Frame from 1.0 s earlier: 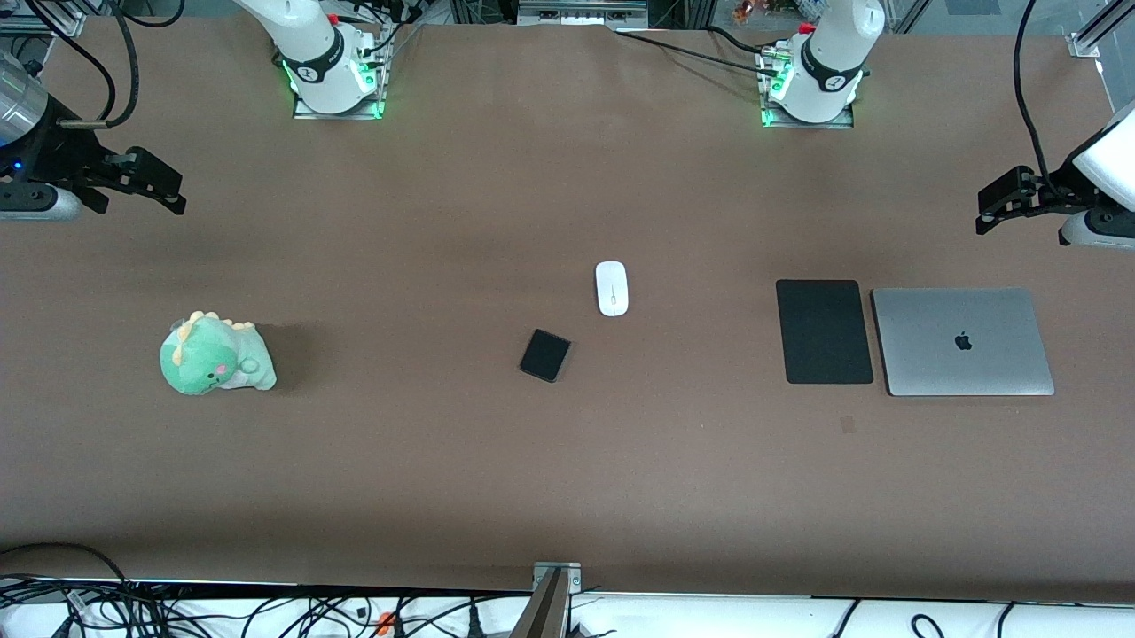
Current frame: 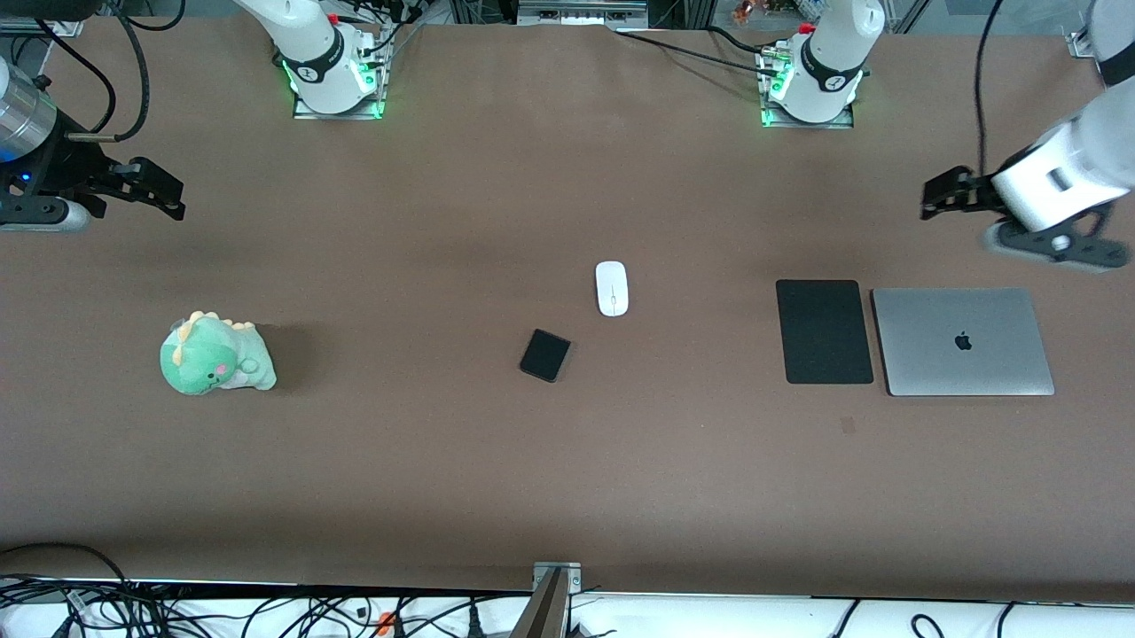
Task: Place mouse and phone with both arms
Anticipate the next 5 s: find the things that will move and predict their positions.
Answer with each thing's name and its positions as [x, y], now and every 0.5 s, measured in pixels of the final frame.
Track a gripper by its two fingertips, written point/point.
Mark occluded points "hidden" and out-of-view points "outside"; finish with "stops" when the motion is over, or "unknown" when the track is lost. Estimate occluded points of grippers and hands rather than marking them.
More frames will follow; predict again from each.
white computer mouse: [612, 287] [612, 287] [612, 287] hidden hidden hidden hidden hidden [851, 339] [845, 336] [838, 332]
robot's left gripper: [920, 215]/[988, 229] [750, 281]/[804, 295] [630, 310]/[679, 313] [592, 308]/[638, 309] [586, 292]/[630, 294] [589, 294]/[633, 295] [600, 299]/[629, 299] [708, 325]/[742, 326] [832, 344]/[866, 349] [825, 353]/[855, 357] [812, 337]/[841, 342]
robot's right gripper: [106, 211]/[178, 214] [108, 212]/[180, 214] [108, 212]/[180, 215] [108, 212]/[180, 215] [108, 212]/[180, 215] [104, 212]/[177, 214] [154, 221]/[223, 218] [251, 270]/[313, 268] [385, 323]/[433, 343] [488, 370]/[525, 397] [520, 361]/[556, 387]

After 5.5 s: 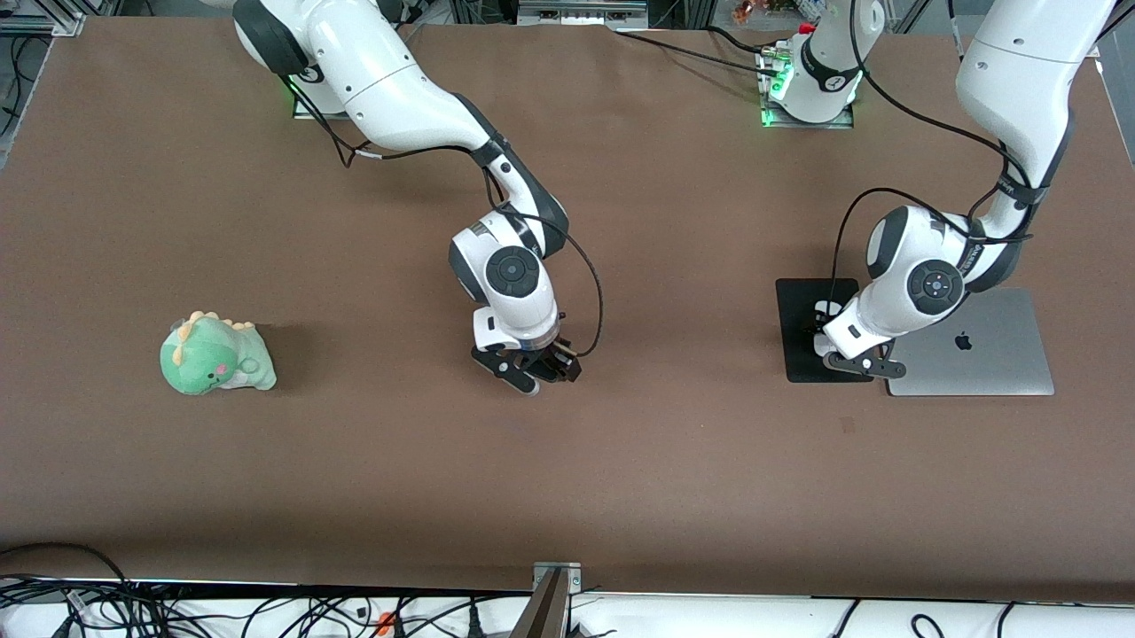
black folded phone: [544, 354] [544, 354] [544, 354] [513, 365] [463, 378] [389, 397] [345, 407] stops
robot's left gripper: [811, 333]/[855, 340] [848, 313]/[904, 321] [903, 269]/[971, 279] [990, 246]/[1071, 253] [989, 244]/[1067, 251] [996, 229]/[1074, 233] [986, 226]/[1061, 229] [979, 224]/[1054, 228] [978, 224]/[1052, 228] [977, 224]/[1051, 228] [961, 213]/[1034, 218]
robot's right gripper: [525, 351]/[562, 376] [521, 341]/[558, 366] [529, 333]/[566, 357] [517, 343]/[550, 361] [437, 369]/[477, 378] [359, 391]/[400, 392] [320, 392]/[359, 396] [312, 395]/[358, 400] [274, 401]/[326, 407] [191, 321]/[253, 328] [113, 222]/[181, 229]

